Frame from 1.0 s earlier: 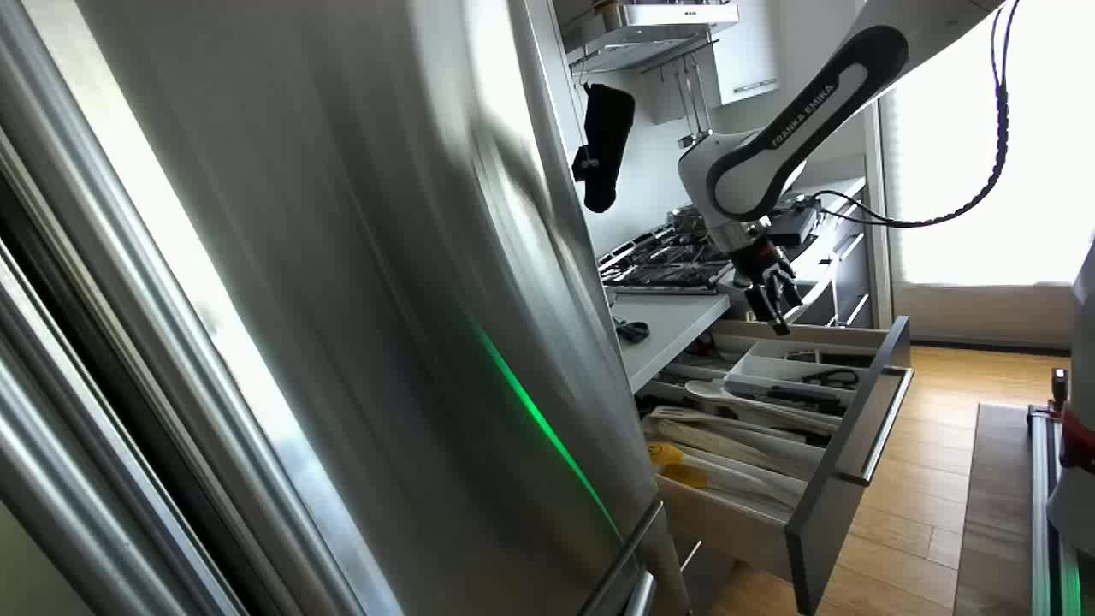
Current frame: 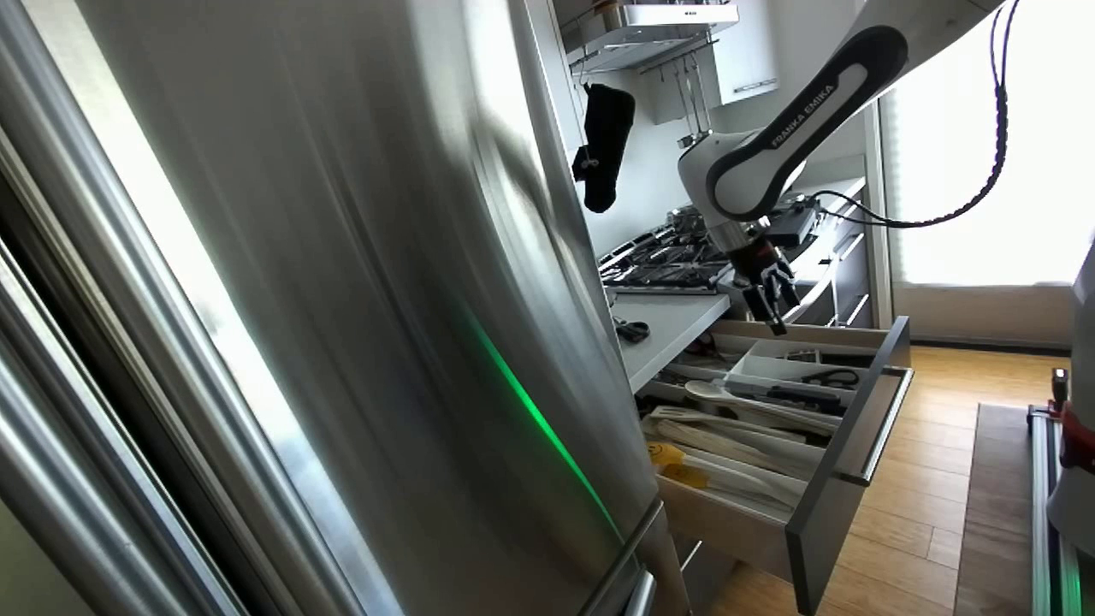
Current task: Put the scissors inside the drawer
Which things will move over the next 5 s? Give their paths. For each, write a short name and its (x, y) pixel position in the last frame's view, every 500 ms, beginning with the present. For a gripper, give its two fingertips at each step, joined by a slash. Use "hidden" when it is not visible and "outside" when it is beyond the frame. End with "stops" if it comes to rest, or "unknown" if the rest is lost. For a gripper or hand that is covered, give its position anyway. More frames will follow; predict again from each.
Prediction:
black-handled scissors: (631, 330) (631, 330) (631, 330) (631, 330) (631, 330) (631, 330) (631, 330) (631, 330) (634, 328) (643, 322) (652, 315)
gripper: (794, 306)/(782, 333) (737, 292)/(716, 314) (699, 296)/(672, 313) (683, 305)/(654, 318) (682, 304)/(653, 317) (675, 303)/(646, 315) (661, 316)/(642, 322) (654, 323)/(640, 327) (648, 327)/(646, 328) (664, 321)/(661, 322) (670, 312)/(668, 312)

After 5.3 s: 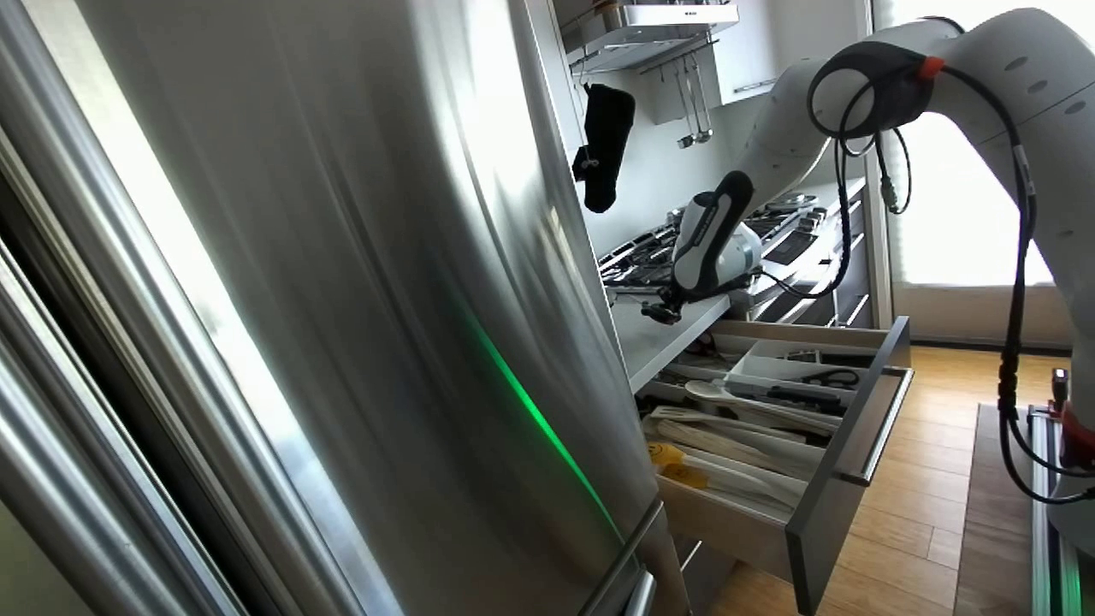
black-handled scissors: (657, 311) (692, 310) (731, 319) (758, 334) (762, 337) (773, 346) (789, 361) (816, 374) (822, 376) stops
gripper: (674, 309)/(672, 310) (710, 307)/(707, 308) (750, 313)/(747, 315) (779, 330)/(776, 332) (780, 331)/(778, 332) (784, 335)/(781, 337) (803, 349)/(801, 352) (823, 362)/(821, 364) (829, 361)/(826, 369) (812, 329)/(800, 352) (786, 298)/(769, 322)

